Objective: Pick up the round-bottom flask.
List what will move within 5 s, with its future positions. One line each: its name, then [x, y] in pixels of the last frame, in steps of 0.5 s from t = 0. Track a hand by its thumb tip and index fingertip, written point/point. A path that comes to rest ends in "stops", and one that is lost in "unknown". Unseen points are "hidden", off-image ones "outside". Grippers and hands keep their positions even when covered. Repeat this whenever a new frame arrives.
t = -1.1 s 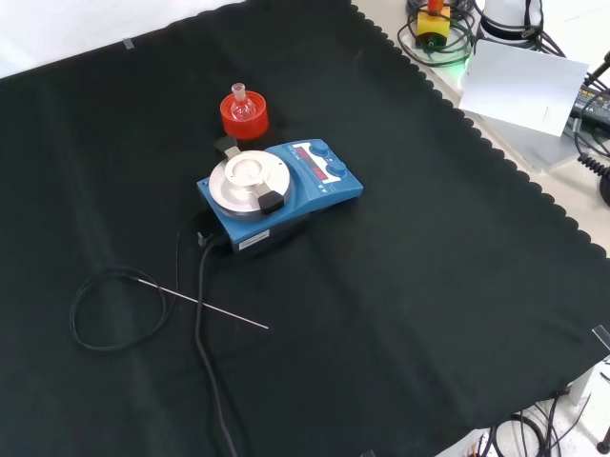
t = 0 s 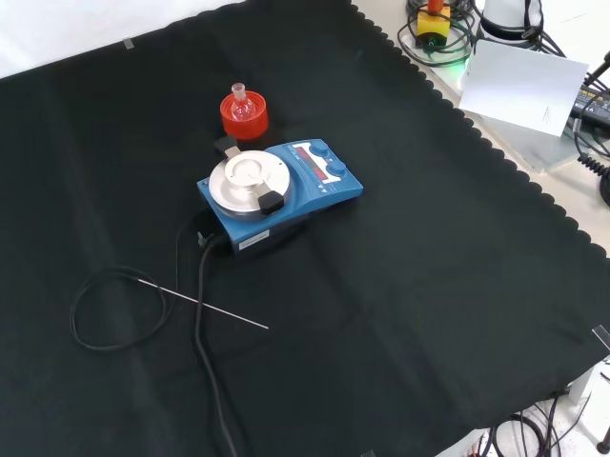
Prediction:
white five-fingered robot hand: outside outside outside [230, 18]/[195, 18] [238, 31]/[203, 28] [249, 47]/[213, 41] [254, 64]/[219, 57] [256, 78]/[223, 70] [255, 83]/[220, 75] [254, 87]/[217, 79] [254, 89]/[215, 83]

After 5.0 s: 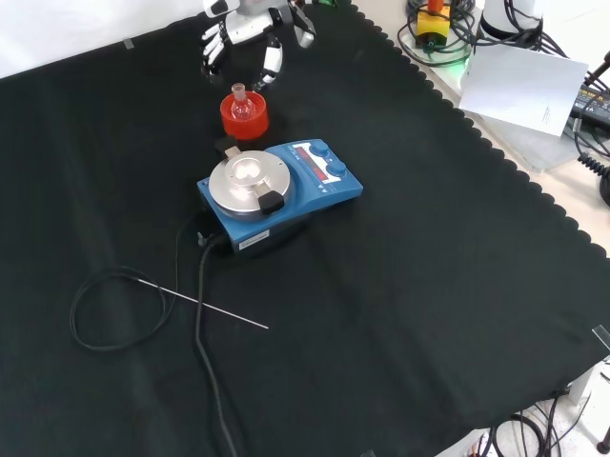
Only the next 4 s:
white five-fingered robot hand: [254, 89]/[215, 83] [254, 92]/[214, 85] [254, 94]/[213, 87] [254, 96]/[213, 89] [254, 98]/[218, 91] [253, 99]/[219, 92] [252, 97]/[225, 91] [250, 93]/[223, 87] [250, 85]/[220, 78]

